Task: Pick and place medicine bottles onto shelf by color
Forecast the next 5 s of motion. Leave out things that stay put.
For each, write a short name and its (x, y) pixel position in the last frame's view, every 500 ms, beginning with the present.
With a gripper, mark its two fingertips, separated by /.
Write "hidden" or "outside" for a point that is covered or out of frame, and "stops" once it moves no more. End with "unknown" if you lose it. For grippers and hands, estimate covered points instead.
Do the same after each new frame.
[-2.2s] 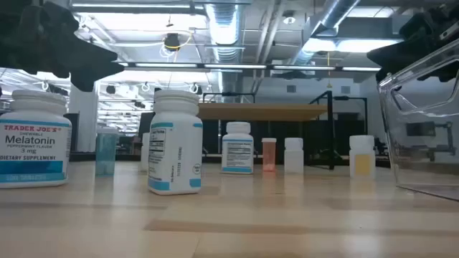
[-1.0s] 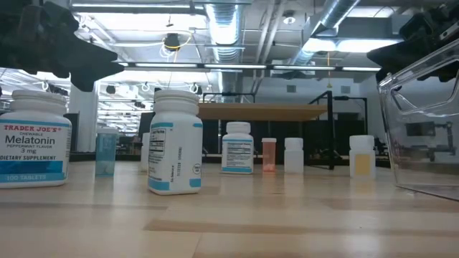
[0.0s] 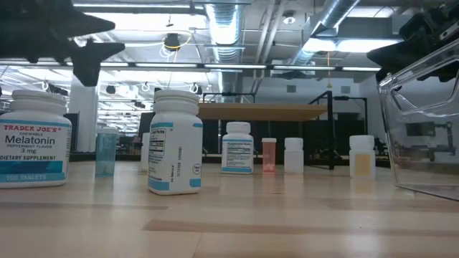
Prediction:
robot's left gripper: (127, 45)/(118, 27) (170, 30)/(167, 11) outside (37, 14)/outside outside (16, 9)/outside (64, 29)/outside (101, 39)/(102, 15) (105, 41)/(106, 18) (110, 41)/(115, 20) (110, 41)/(115, 20)
robot's right gripper: (368, 56)/(367, 57) (373, 24)/(373, 25) outside outside outside outside (361, 11)/(357, 21) (361, 34)/(358, 45) (359, 48)/(355, 59) (364, 49)/(355, 59) (380, 87)/(369, 95)

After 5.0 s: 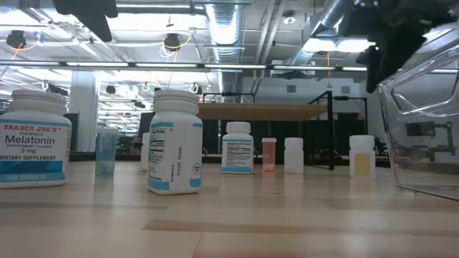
small white bottle with yellow label: (362, 156) (362, 156) (362, 156) (363, 156) (359, 149) (338, 110) (316, 72) (288, 55) (287, 87) (288, 95) (289, 96)
robot's left gripper: (110, 41)/(115, 20) (113, 41)/(118, 20) (113, 41)/(118, 20) (113, 41)/(118, 21) (113, 41)/(118, 21) (113, 41)/(118, 21) (113, 41)/(118, 21) (113, 41)/(118, 21) (113, 41)/(119, 20) (118, 40)/(124, 22) (118, 40)/(124, 21)
robot's right gripper: (380, 87)/(369, 95) (387, 123)/(370, 126) (375, 136)/(359, 138) (363, 139)/(349, 140) (365, 150)/(351, 150) (370, 147)/(362, 147) (322, 71)/(316, 75) (282, 43)/(281, 45) (285, 88)/(285, 89) (283, 93)/(283, 95) (281, 93)/(282, 96)

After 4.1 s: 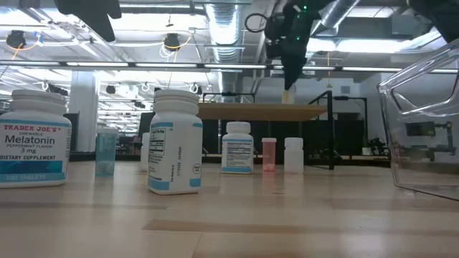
large melatonin bottle: (34, 140) (34, 140) (34, 140) (34, 140) (34, 140) (34, 140) (34, 140) (34, 140) (36, 140) (37, 140) (51, 120)
robot's left gripper: (113, 41)/(119, 20) (118, 40)/(124, 22) (118, 40)/(124, 21) (118, 40)/(124, 21) (83, 37)/(80, 7) (49, 61)/(33, 30) (21, 81)/outside (26, 80)/outside (29, 123)/outside (52, 139)/(29, 134) (48, 142)/(37, 139)
robot's right gripper: (285, 90)/(285, 91) (282, 93)/(283, 95) (281, 92)/(281, 96) (279, 43)/(280, 50) outside/(321, 12) (334, 2)/(332, 16) (333, 6)/(330, 20) stops

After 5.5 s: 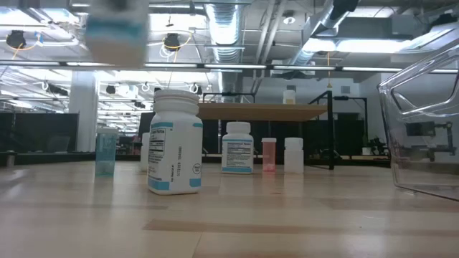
large melatonin bottle: (118, 21) (189, 37) (186, 78) (190, 93) stops
robot's left gripper: (135, 34)/(130, 13) (190, 48)/(193, 39) (184, 82)/(188, 79) (192, 93)/(194, 91) (191, 97)/(193, 96) (200, 83)/(203, 81) (202, 47)/(205, 39) (207, 27)/(207, 15) (201, 1)/outside (154, 16)/outside (145, 18)/(138, 2)
robot's right gripper: (334, 6)/(330, 20) (334, 6)/(330, 20) (333, 6)/(330, 20) (333, 6)/(331, 20) (333, 6)/(331, 20) (333, 6)/(331, 20) (332, 6)/(332, 21) outside/(343, 10) outside outside outside

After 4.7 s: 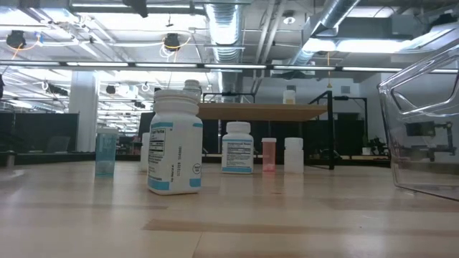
small plain white bottle: (294, 156) (294, 156) (294, 156) (294, 156) (294, 156) (294, 156) (294, 156) (294, 156) (294, 156) (294, 156) (292, 143)
robot's left gripper: (144, 16)/outside (142, 28)/(134, 12) (130, 32)/(122, 16) (137, 25)/(131, 7) stops
robot's right gripper: outside outside outside (349, 9)/(347, 25) (327, 58)/(324, 69) (326, 105)/(321, 109) (309, 120)/(306, 123) (295, 133)/(296, 133) (290, 148)/(292, 146) stops

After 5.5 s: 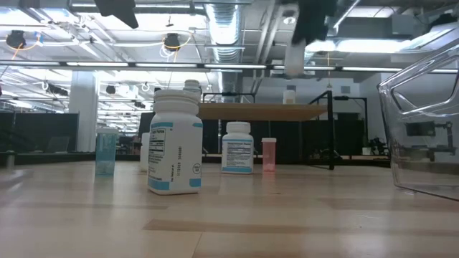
small plain white bottle: (296, 59) (306, 55) (297, 89) (296, 95) (296, 95) (296, 95) (296, 95) (296, 95) (296, 95) hidden (296, 95)
white supplement bottle with blue label: (237, 148) (237, 148) (237, 148) (237, 148) (237, 148) (237, 148) (237, 148) (237, 148) (237, 148) (236, 148) (216, 148)
robot's left gripper: (136, 27)/(133, 9) (137, 27)/(133, 9) (137, 27)/(134, 10) (137, 27)/(134, 10) (137, 27)/(134, 10) (128, 29)/(124, 9) (143, 45)/(129, 25) (172, 58)/(163, 39) (136, 22)/(129, 4) (137, 21)/(130, 3) (140, 18)/(135, 1)
robot's right gripper: (292, 43)/(293, 50) (302, 47)/(306, 51) (291, 86)/(296, 88) (289, 90)/(298, 92) (283, 57)/(293, 63) (318, 21)/(322, 31) (331, 2)/(330, 17) (331, 9)/(329, 24) (285, 74)/(288, 82) (278, 133)/(280, 134) (232, 143)/(235, 144)

